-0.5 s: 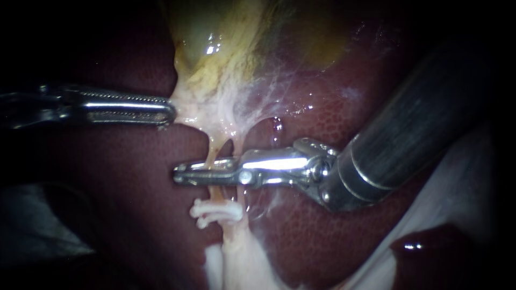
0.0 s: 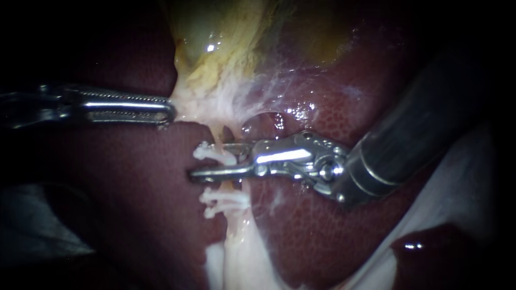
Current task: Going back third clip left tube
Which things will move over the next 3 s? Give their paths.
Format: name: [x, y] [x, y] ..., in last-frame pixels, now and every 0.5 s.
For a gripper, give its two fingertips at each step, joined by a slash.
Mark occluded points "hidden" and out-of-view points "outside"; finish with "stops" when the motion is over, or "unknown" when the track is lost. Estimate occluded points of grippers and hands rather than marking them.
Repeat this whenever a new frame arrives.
white surgical clip: [214, 154] [219, 154] [223, 155] [225, 155] [224, 155] [228, 156] [233, 156]
left gripper: [175, 107]/[171, 119] [174, 107]/[170, 120] [173, 108]/[169, 120] [173, 108]/[169, 120] [173, 108]/[169, 120] [179, 106]/[175, 118] [188, 103]/[184, 114]
right gripper: [198, 148]/[189, 175] [218, 148]/[214, 182] [239, 147]/[238, 189] [254, 147]/[255, 194] [280, 143]/[280, 194] [311, 137]/[311, 193] [315, 139]/[315, 196]

